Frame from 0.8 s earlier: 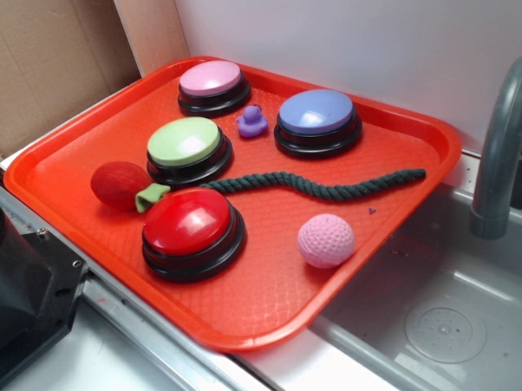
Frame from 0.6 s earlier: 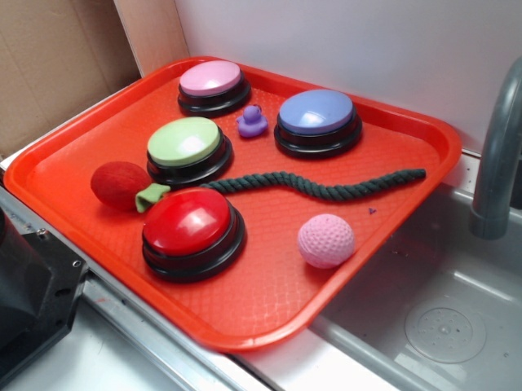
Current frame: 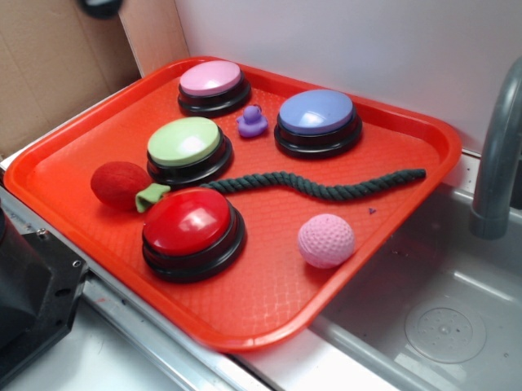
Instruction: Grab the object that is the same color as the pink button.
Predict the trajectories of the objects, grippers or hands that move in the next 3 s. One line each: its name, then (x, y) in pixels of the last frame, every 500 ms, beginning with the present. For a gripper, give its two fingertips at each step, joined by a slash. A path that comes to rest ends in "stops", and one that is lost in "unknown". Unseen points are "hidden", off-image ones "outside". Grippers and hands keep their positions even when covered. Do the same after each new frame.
pink dimpled ball: (326, 241) (326, 241) (326, 241) (329, 238) (330, 233) (307, 200) (270, 149)
robot's right gripper: outside/(110, 17) (259, 63)/(239, 121) (322, 173)/(279, 228) (339, 233)/(299, 285) (340, 235)/(312, 281) (333, 245)/(317, 278) (266, 163)/(261, 196)

